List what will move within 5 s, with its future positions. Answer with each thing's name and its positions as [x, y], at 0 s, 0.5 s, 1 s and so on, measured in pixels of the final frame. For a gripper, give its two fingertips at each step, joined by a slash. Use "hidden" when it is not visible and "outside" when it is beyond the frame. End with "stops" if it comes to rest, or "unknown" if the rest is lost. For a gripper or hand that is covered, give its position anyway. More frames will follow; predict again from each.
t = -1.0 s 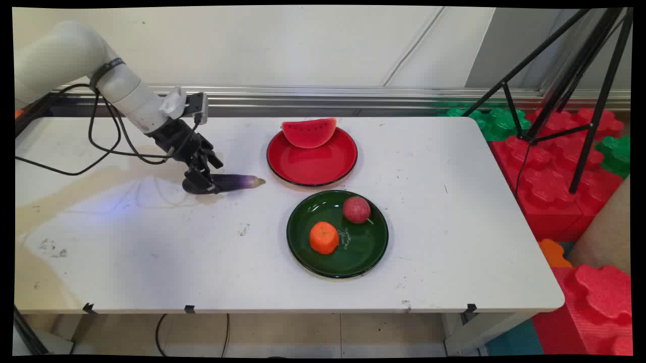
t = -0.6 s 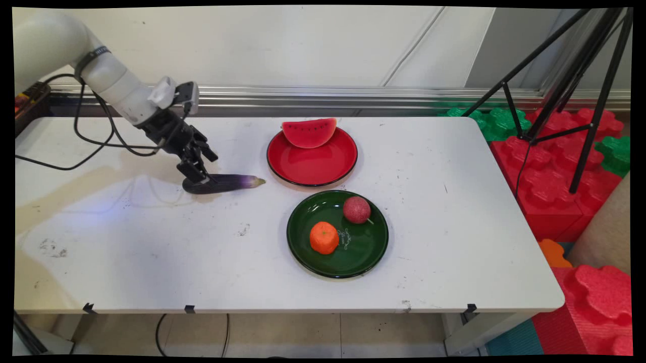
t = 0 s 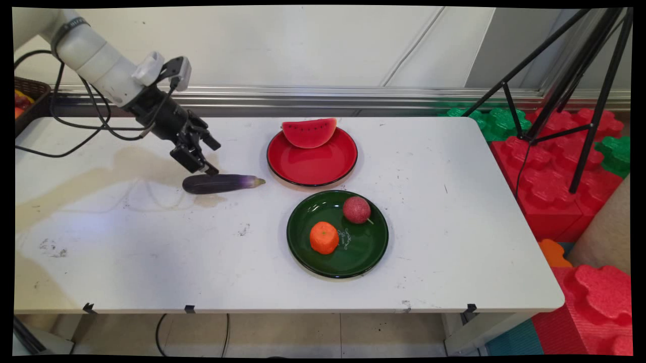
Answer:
orange toy fruit: [324, 238] [324, 238] [324, 238] [324, 238] [324, 238] [324, 238] [325, 238] [325, 235] [318, 223] [312, 211] [296, 201]
black robot gripper: [215, 173]/[218, 147] [234, 175]/[239, 146] [256, 191]/[261, 159] [279, 212]/[283, 179] [301, 233]/[305, 200] [315, 246]/[318, 214] [322, 253]/[325, 223] [326, 249]/[326, 223] [319, 237]/[319, 211] [312, 225]/[313, 199] [296, 215]/[297, 190]

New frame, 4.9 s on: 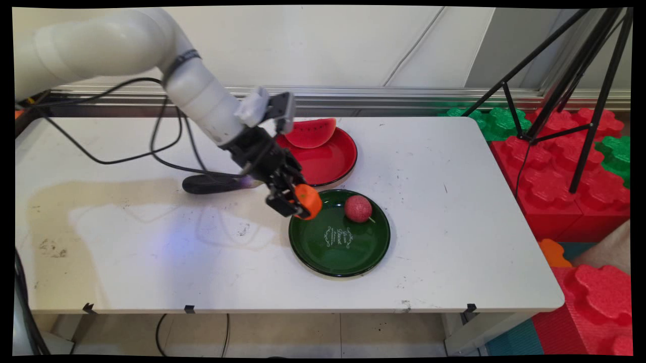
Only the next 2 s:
orange toy fruit: [307, 202] [266, 200] [246, 202] [238, 205] [231, 208]
black robot gripper: [307, 216]/[308, 191] [265, 214]/[268, 188] [246, 215]/[249, 190] [237, 218]/[240, 194] [231, 220]/[233, 197]

